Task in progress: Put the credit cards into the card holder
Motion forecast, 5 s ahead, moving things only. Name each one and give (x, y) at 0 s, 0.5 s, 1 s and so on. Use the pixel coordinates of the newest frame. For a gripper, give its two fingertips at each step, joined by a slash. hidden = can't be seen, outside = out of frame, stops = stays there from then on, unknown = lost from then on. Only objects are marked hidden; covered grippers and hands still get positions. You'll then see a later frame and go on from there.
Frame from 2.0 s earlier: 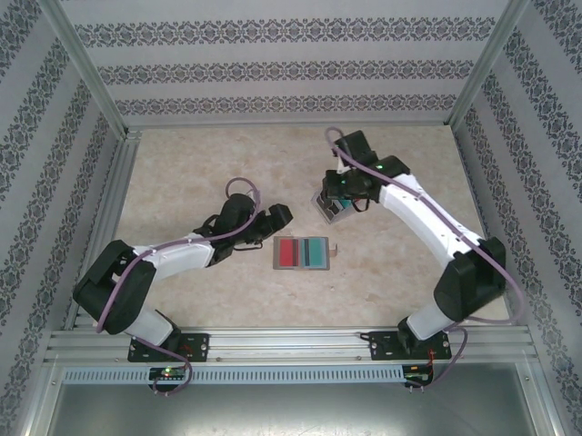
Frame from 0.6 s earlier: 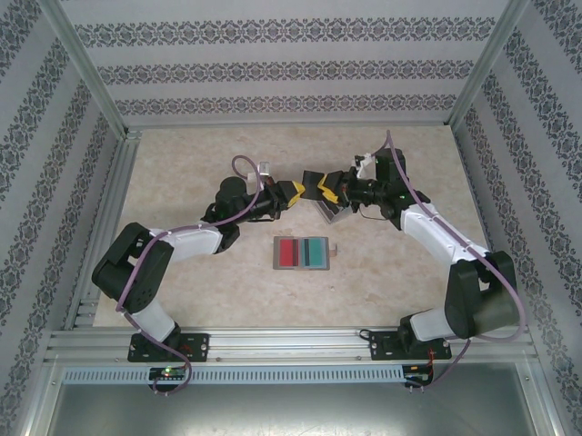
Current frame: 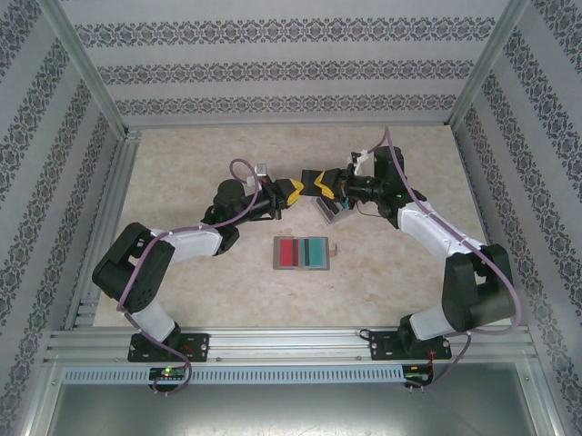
black credit card: (313, 183) (310, 186) (306, 186) (304, 183) (307, 183) (314, 195) (322, 211) (329, 226) (330, 240) (329, 248) (326, 247)
robot's left gripper: (302, 187)/(302, 186) (301, 193)/(301, 181) (304, 188)/(303, 179) (304, 183)/(304, 183) (304, 184)/(304, 182) (303, 191)/(302, 174) (281, 209)/(293, 194) (262, 236)/(281, 225) (261, 250)/(281, 241) (265, 253)/(283, 245) (265, 253)/(282, 245)
robot's right gripper: (315, 183)/(316, 185) (313, 186)/(313, 187) (308, 185)/(309, 187) (307, 184)/(308, 188) (312, 182)/(313, 184) (321, 186)/(321, 186) (336, 200)/(336, 200) (332, 228)/(332, 228) (332, 245)/(332, 245) stops

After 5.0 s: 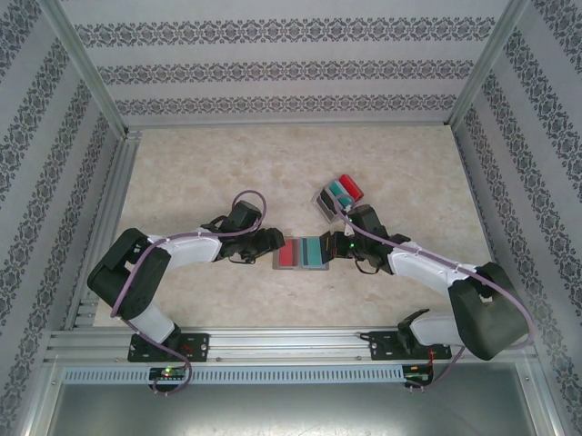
black credit card: (326, 247) (325, 246) (314, 238) (302, 236) (298, 236) (308, 239) (313, 241) (309, 243) (304, 250) stops
robot's right gripper: (330, 245)/(330, 245) (329, 245)/(329, 245) (316, 235)/(316, 235) (306, 235)/(306, 235) (302, 235)/(302, 235) (316, 238)/(316, 238) (319, 242)/(319, 242) (311, 245)/(311, 245) (309, 249)/(309, 249) stops

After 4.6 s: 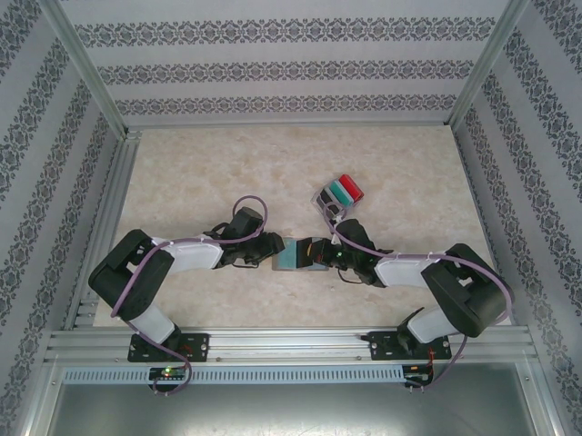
black credit card: (306, 253) (303, 251) (302, 251) (301, 252) (300, 253) (301, 254) (297, 254) (293, 254) (291, 254) (287, 254) (286, 253)
robot's right gripper: (310, 251)/(310, 251) (306, 249)/(306, 249) (307, 251)/(307, 251) (305, 253)/(305, 253) (305, 253)/(305, 253) (309, 254)/(309, 254) (302, 254)/(302, 254) (296, 253)/(299, 254) (300, 255)/(304, 256) (292, 254)/(295, 255) (292, 253)/(297, 254)

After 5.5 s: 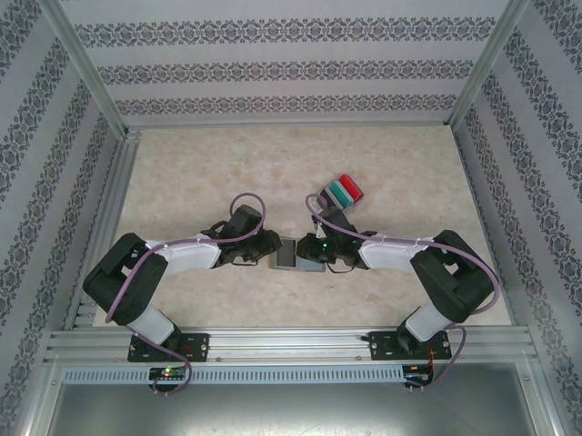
black credit card: (326, 206) (326, 206) (326, 206) (326, 206) (326, 206) (326, 206) (326, 206) (326, 206) (323, 208) (311, 210) (310, 210)
clear rack of cards: (337, 198) (337, 198) (337, 198) (337, 198) (337, 198) (337, 198) (337, 198) (337, 198) (334, 200) (324, 203) (323, 203)
robot's left gripper: (270, 250)/(279, 245) (270, 251)/(279, 247) (268, 253)/(277, 248) (275, 245)/(284, 241) (282, 249)/(289, 246) (282, 249)/(290, 245) (288, 235)/(299, 230) (293, 229)/(306, 224) (293, 229)/(306, 224) (293, 229)/(306, 224) (287, 225)/(300, 219)
robot's right gripper: (298, 252)/(301, 253) (293, 254)/(294, 254) (291, 254)/(293, 254) (298, 249)/(301, 249) (301, 255)/(303, 255) (314, 254)/(317, 255) (343, 198)/(356, 200) (353, 175)/(369, 178) (338, 184)/(352, 189) (330, 192)/(346, 194) (325, 189)/(338, 187)

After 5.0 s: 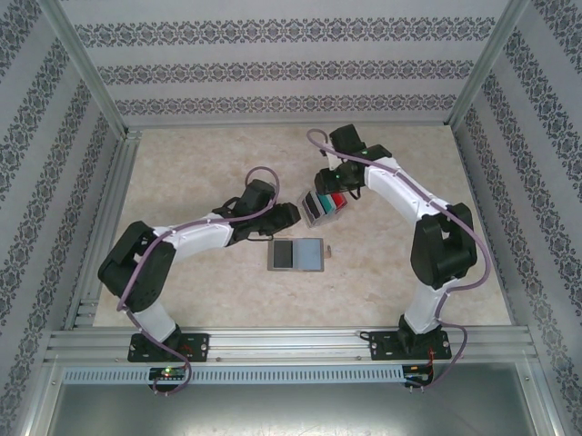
robot's right gripper: (321, 189)/(335, 186) (310, 200)/(322, 196) (310, 206)/(320, 201) (313, 206)/(323, 200) (316, 203)/(326, 197) (318, 202)/(325, 198) (320, 201)/(326, 197) (322, 200)/(327, 197) (321, 196)/(324, 195) (319, 195)/(327, 192) (320, 204)/(332, 199)

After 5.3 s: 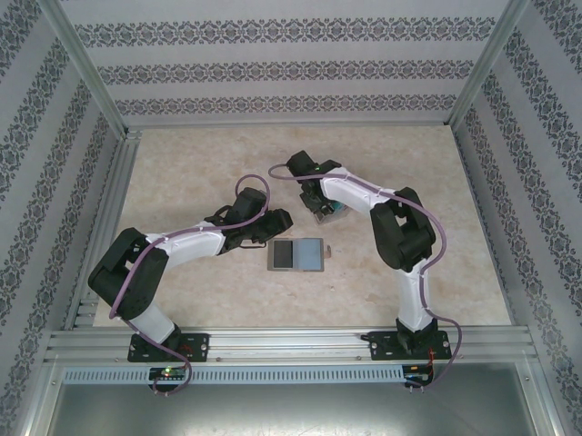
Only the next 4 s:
black credit card: (316, 209) (318, 209) (319, 208) (322, 207) (322, 202) (325, 192) (324, 197) (318, 209) (318, 201)
robot's left gripper: (277, 230)/(290, 223) (277, 230)/(290, 223) (277, 230)/(290, 223) (277, 231)/(289, 224) (277, 231)/(289, 224) (276, 225)/(288, 218) (270, 220)/(282, 211) (273, 222)/(284, 214) (277, 218)/(287, 209)
robot's right gripper: (321, 204)/(332, 198) (326, 198)/(334, 193) (327, 198)/(333, 195) (329, 196)/(331, 195) (328, 193)/(328, 193) (331, 186)/(331, 186) (329, 195)/(329, 195) (324, 207)/(324, 207) (321, 205)/(321, 205)

